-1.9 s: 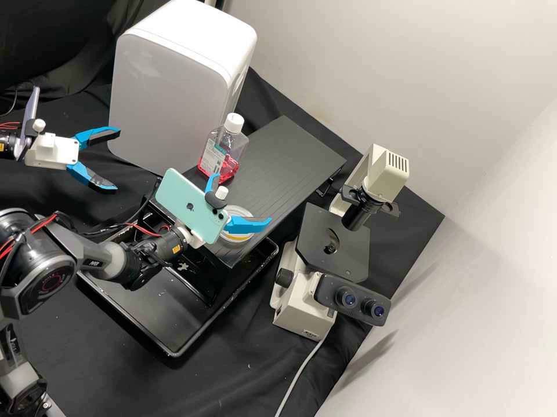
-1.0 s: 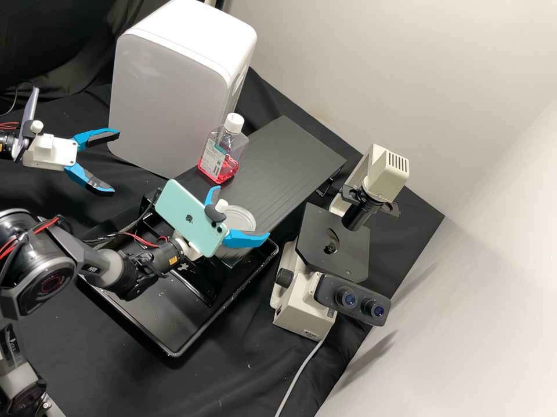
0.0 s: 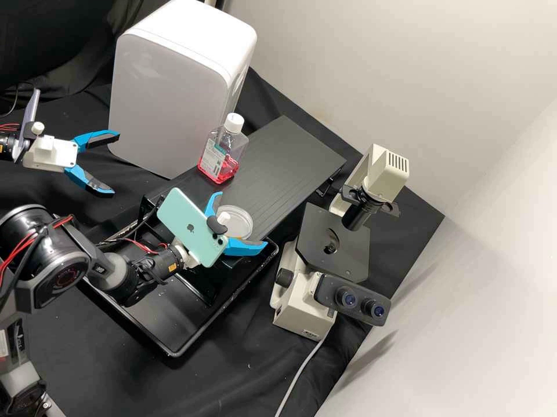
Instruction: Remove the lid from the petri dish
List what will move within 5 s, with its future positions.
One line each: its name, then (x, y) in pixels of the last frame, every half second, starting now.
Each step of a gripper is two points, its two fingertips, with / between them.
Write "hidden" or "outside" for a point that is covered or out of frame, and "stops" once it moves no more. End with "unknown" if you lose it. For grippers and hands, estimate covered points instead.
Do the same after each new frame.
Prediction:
clear petri dish lid: (231, 222) (231, 222) (231, 222) (231, 222) (231, 222) (230, 219) (222, 209) stops
clear petri dish base: (231, 224) (231, 224) (231, 224) (231, 224) (231, 224) (230, 221) (223, 211) stops
robot's right gripper: (263, 246)/(221, 197) (257, 237)/(229, 204) (257, 237)/(229, 203) (257, 237)/(229, 203) (257, 229)/(229, 195) (256, 234)/(211, 183) (247, 224)/(198, 179) (242, 224)/(193, 182) (236, 214)/(203, 186) (238, 215)/(206, 186) (245, 224)/(196, 182)

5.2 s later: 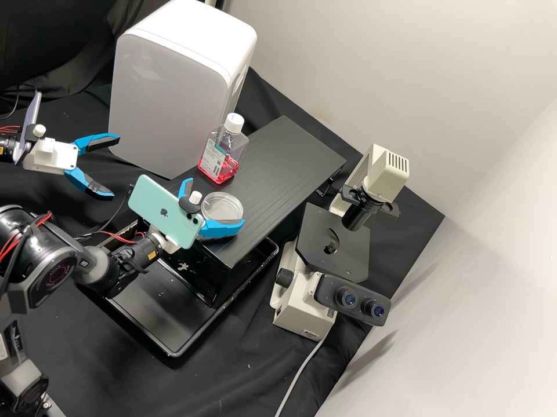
robot's right gripper: (241, 224)/(192, 183) (238, 214)/(205, 186) (238, 215)/(206, 186) (245, 224)/(196, 182) (242, 221)/(192, 180) (235, 215)/(202, 188) (237, 215)/(204, 188) (239, 217)/(206, 190) (242, 219)/(211, 190) (253, 224)/(224, 192) (218, 188)/(182, 161)

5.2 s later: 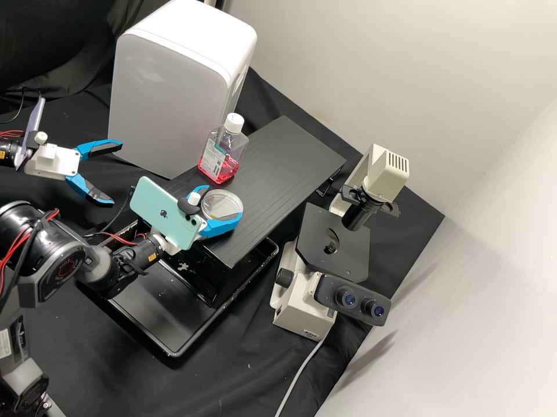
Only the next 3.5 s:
clear petri dish lid: (222, 206) (225, 207) (237, 209) (226, 199) (206, 181) (201, 181) (204, 185) (201, 185)
robot's right gripper: (239, 217)/(206, 190) (250, 224)/(221, 192) (245, 216)/(215, 185) (214, 186)/(178, 160) (220, 195)/(185, 168) (217, 195)/(182, 168) (222, 205)/(170, 165) (223, 205)/(172, 165)

